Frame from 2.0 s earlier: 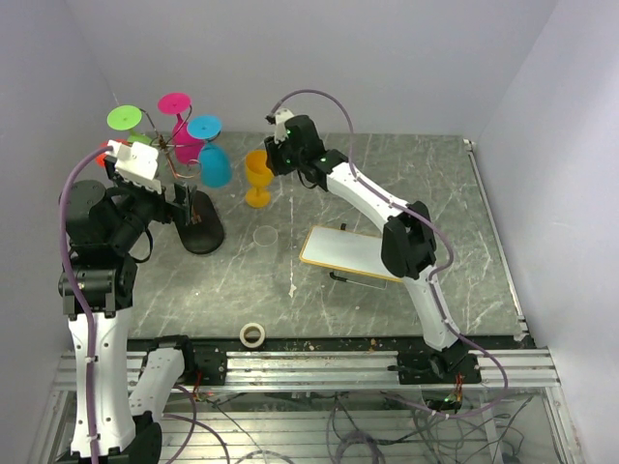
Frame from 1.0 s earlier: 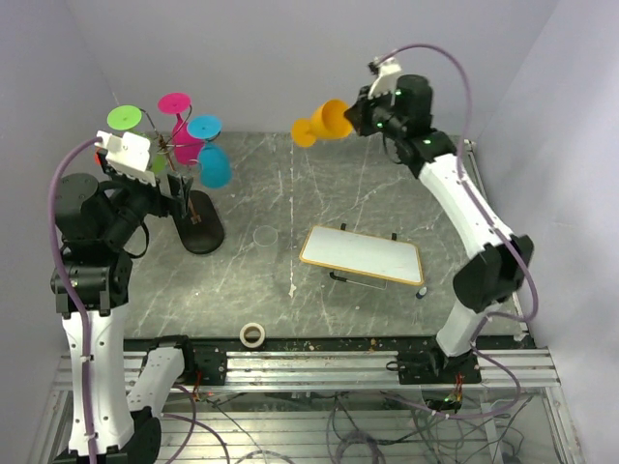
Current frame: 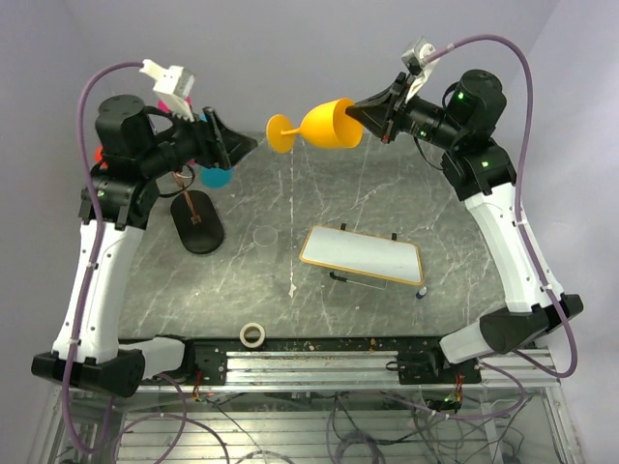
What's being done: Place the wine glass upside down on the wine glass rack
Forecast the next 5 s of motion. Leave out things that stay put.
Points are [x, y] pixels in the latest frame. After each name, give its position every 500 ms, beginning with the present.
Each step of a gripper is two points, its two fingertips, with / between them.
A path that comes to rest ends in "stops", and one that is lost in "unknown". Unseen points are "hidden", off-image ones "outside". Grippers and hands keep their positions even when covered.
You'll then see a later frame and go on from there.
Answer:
orange plastic wine glass: [319, 127] [314, 132] [314, 133] [304, 140] [279, 140] [231, 166] [193, 200] [177, 206] [172, 197] [167, 195] [162, 198]
robot's left gripper: [234, 135]/[255, 141] [263, 137]/[275, 138] [276, 143]/[276, 143] [268, 142]/[268, 142] [235, 126]/[235, 126] [182, 128]/[182, 128] [159, 164]/[159, 164] [152, 170]/[152, 170] [149, 159]/[149, 159] [141, 158]/[141, 158] [135, 163]/[135, 163]
robot's right gripper: [347, 109]/[348, 107] [340, 112]/[341, 111] [339, 114]/[340, 113] [335, 129]/[344, 111] [352, 144]/[365, 116] [370, 163]/[390, 136] [385, 195]/[408, 175] [389, 209]/[413, 190] [390, 213]/[414, 195] stops

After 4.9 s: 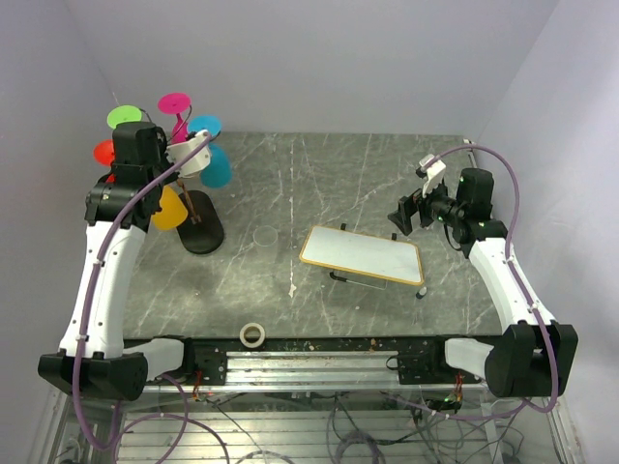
orange plastic wine glass: [162, 198] [160, 199] [156, 204] [155, 210] [159, 210] [159, 207] [158, 202] stops
robot's left gripper: [137, 163]/[137, 163] [133, 163]/[133, 163] [130, 169]/[130, 169] [129, 175]/[129, 175] [142, 171]/[143, 172] [147, 173]/[150, 178] [152, 172]/[158, 184] [152, 161]/[172, 192] [152, 144]/[188, 173] [133, 137]/[176, 160] [125, 137]/[169, 159]
robot's right gripper: [389, 215]/[413, 195] [388, 218]/[413, 197] [389, 218]/[413, 197] [390, 217]/[415, 197] [391, 218]/[416, 198] [392, 218]/[416, 198] [393, 218]/[417, 198] [394, 216]/[419, 197] [385, 202]/[406, 179] [294, 207]/[304, 179] [264, 227]/[273, 206]

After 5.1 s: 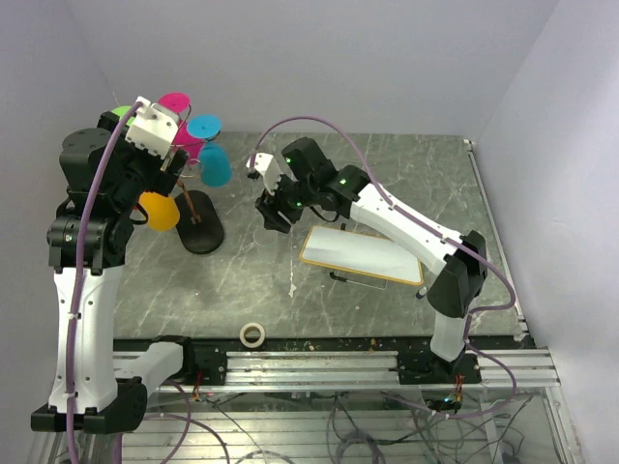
clear flute glass: [267, 249] [267, 249] [264, 233] [284, 190] [298, 140] [298, 126] [297, 129] [298, 130] [298, 130] [298, 133] [291, 140]
robot's left gripper: [124, 137]/[168, 159] [123, 138]/[167, 159] [125, 138]/[169, 159] [164, 135]/[202, 156] [214, 128]/[237, 139] [243, 130]/[255, 132] [258, 136]/[261, 136] [259, 137]/[262, 137] [259, 139]/[261, 139] [258, 141]/[258, 141] [245, 137]/[245, 137]
robot's right gripper: [265, 227]/[273, 209] [267, 233]/[269, 228] [263, 217]/[264, 216] [282, 182]/[283, 180] [314, 120]/[315, 118] [322, 105]/[323, 103] [320, 109]/[321, 107] [321, 108]/[322, 107] [321, 110]/[323, 108] [322, 113]/[324, 111] [335, 120]/[352, 97]

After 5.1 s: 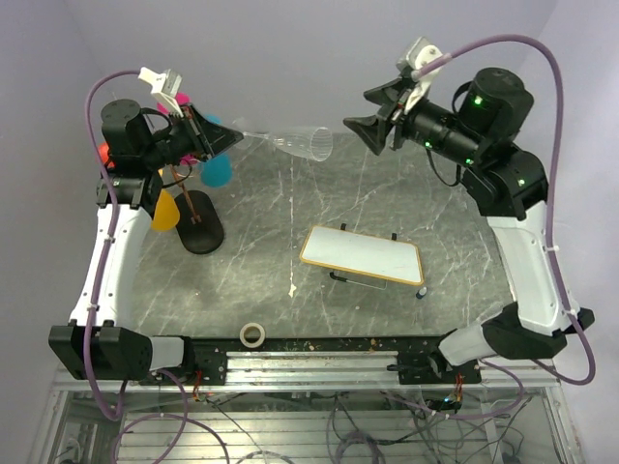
clear flute glass: [290, 141] [267, 137] [249, 163] [229, 175] [221, 180] [214, 185] [208, 191] [207, 201] [210, 204] [214, 203] [219, 199]
robot's left gripper: [241, 135]/[241, 135] [209, 119]/[209, 119] [199, 130]/[199, 130] [189, 136]/[189, 136] [189, 144]/[189, 144] [185, 149]/[185, 149] [178, 156]/[178, 156] [182, 164]/[182, 164] [185, 164]/[185, 164] [190, 163]/[190, 163] [196, 160]/[196, 160]
robot's right gripper: [345, 118]/[363, 94] [394, 121]/[419, 103] [417, 186]/[438, 174] [417, 210]/[447, 195] [417, 212]/[447, 198] stops

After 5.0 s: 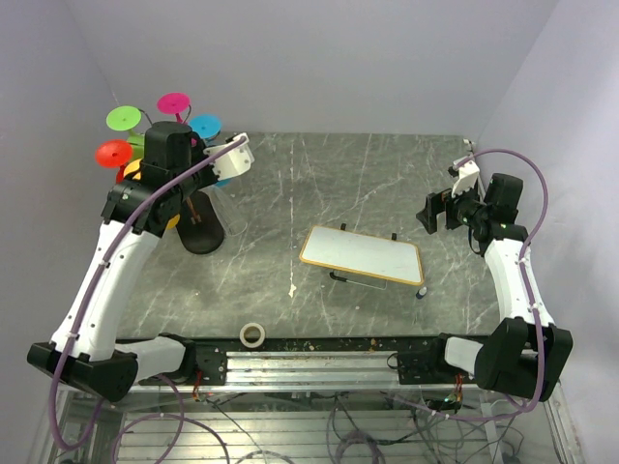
clear flute glass: [220, 199] [217, 199] [213, 198] [204, 193] [201, 188] stops
robot's left gripper: [196, 161]/[196, 161] [199, 163]/[201, 165] [201, 163]/[204, 168] [202, 162]/[206, 168] [205, 163]/[209, 168] [209, 163]/[216, 174] [189, 153]/[218, 182] [149, 150]/[191, 166] [150, 169]/[192, 182] [135, 172]/[180, 183] [121, 180]/[168, 185]
robot's right gripper: [418, 214]/[446, 201] [418, 214]/[446, 201] [418, 214]/[446, 201] [417, 215]/[446, 202] [418, 215]/[446, 202] [418, 215]/[446, 202] [426, 211]/[457, 200] [455, 190]/[494, 185] [465, 191]/[509, 186] [466, 182]/[513, 176] [467, 190]/[515, 184]

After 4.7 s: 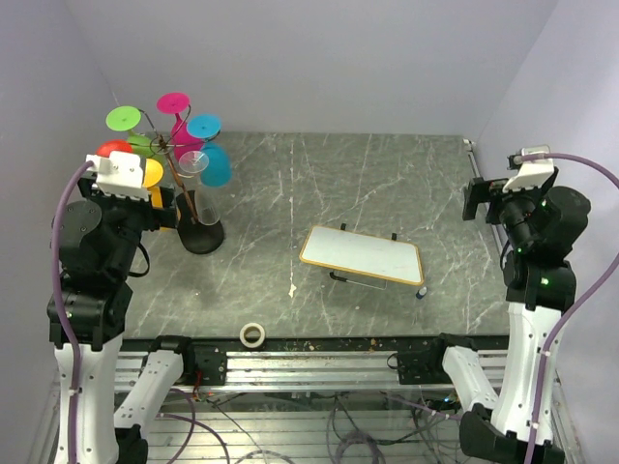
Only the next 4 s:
robot's left gripper: [123, 177]/[171, 184] [121, 181]/[168, 186] [123, 187]/[168, 190] [126, 192]/[171, 195] stops
robot's right gripper: [466, 186]/[513, 180] [469, 189]/[517, 185] [468, 193]/[515, 191] [464, 195]/[509, 193] [463, 197]/[508, 194] stops

